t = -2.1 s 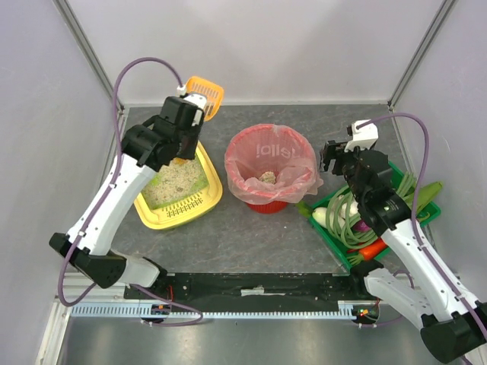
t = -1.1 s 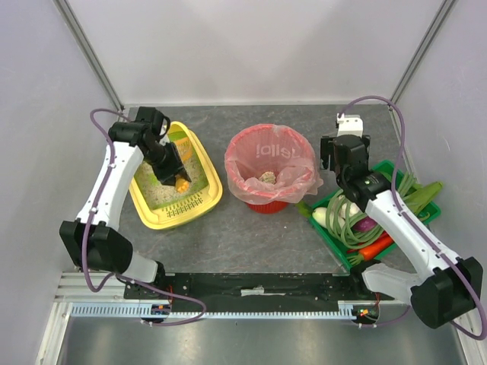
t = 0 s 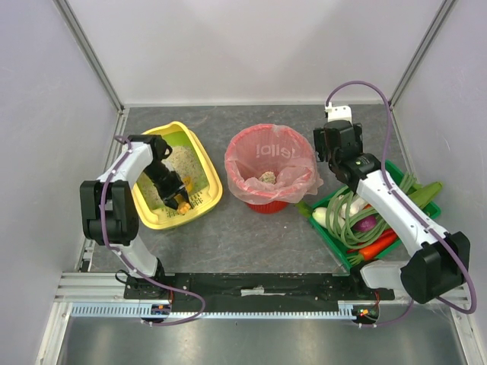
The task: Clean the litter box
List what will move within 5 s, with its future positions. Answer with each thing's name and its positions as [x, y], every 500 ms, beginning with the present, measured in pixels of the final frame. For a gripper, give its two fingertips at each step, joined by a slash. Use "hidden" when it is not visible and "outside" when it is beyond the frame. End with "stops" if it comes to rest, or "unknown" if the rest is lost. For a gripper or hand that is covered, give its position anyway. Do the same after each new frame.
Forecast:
orange slotted litter scoop: [177, 188] [180, 175] [175, 162] [171, 163] [169, 163] [170, 165] [168, 167] [167, 169] stops
robot's left gripper: [185, 213]/[192, 208] [187, 197]/[194, 193] [187, 185]/[193, 181] [181, 192]/[188, 189] [176, 188]/[183, 186] [172, 188]/[179, 185] [171, 190]/[177, 187] [169, 192]/[176, 190] [169, 200]/[176, 197] stops
robot's right gripper: [325, 148]/[350, 146] [325, 148]/[350, 145] [328, 146]/[352, 144] [328, 143]/[353, 141] [326, 140]/[351, 137] [322, 137]/[346, 134] [318, 138]/[342, 134] stops

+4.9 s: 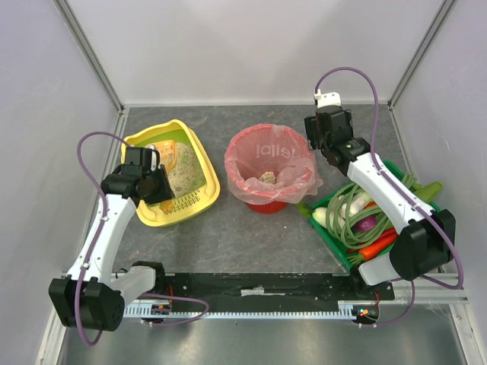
orange slotted litter scoop: [163, 169] [166, 174] [171, 173] [177, 163] [203, 142] [238, 134] [243, 133] [244, 138] [246, 140] [246, 142] [242, 144]
robot's left gripper: [166, 198]/[173, 195] [172, 197]/[179, 195] [164, 204]/[172, 202] [171, 193]/[179, 193] [191, 173]/[200, 174] [222, 163]/[230, 167] [217, 162]/[224, 167] [212, 156]/[217, 163] [216, 149]/[219, 156] [216, 147]/[217, 154] [216, 152]/[216, 160]
robot's right gripper: [317, 137]/[341, 133] [318, 139]/[342, 135] [318, 138]/[342, 134] [317, 138]/[341, 135] [318, 138]/[342, 135] [324, 134]/[349, 132] [328, 133]/[353, 132] [330, 131]/[355, 130] [331, 133]/[357, 133] [334, 133]/[360, 134] [338, 135]/[364, 138]

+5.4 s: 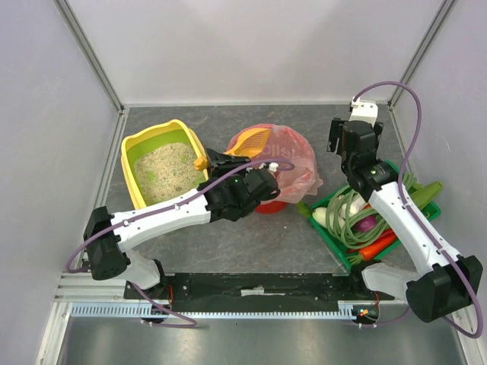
orange slotted litter scoop: [239, 147] [226, 140] [203, 130] [180, 129] [175, 136] [169, 143] [167, 151] [171, 159] [172, 160] [170, 162] [169, 167]
robot's left gripper: [208, 151]/[208, 158] [221, 140]/[225, 148] [211, 156]/[218, 161] [177, 162]/[186, 162] [168, 174]/[176, 171] [170, 166]/[176, 163] [175, 174]/[182, 171] [178, 182]/[185, 178] [181, 186]/[187, 182] [174, 186]/[180, 182] [176, 191]/[182, 188]
robot's right gripper: [338, 136]/[364, 139] [339, 135]/[366, 138] [338, 136]/[364, 139] [334, 130]/[360, 133] [333, 122]/[359, 124] [337, 116]/[364, 118] [339, 117]/[366, 119] [337, 118]/[363, 120] stops

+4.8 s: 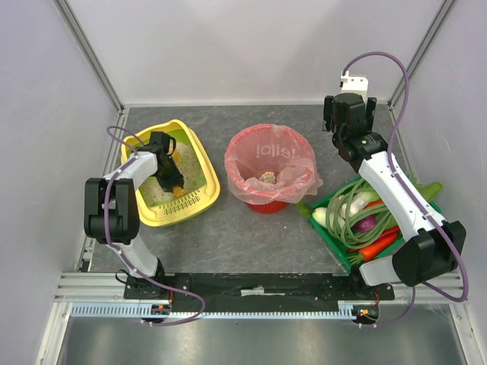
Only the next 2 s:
robot's left gripper: [176, 190]/[182, 187] [172, 194]/[186, 187] [167, 185]/[187, 175] [158, 150]/[180, 139] [146, 119]/[170, 107]
robot's right gripper: [335, 117]/[362, 118] [335, 117]/[362, 118] [335, 117]/[362, 118] [338, 114]/[365, 116] [344, 111]/[372, 113]

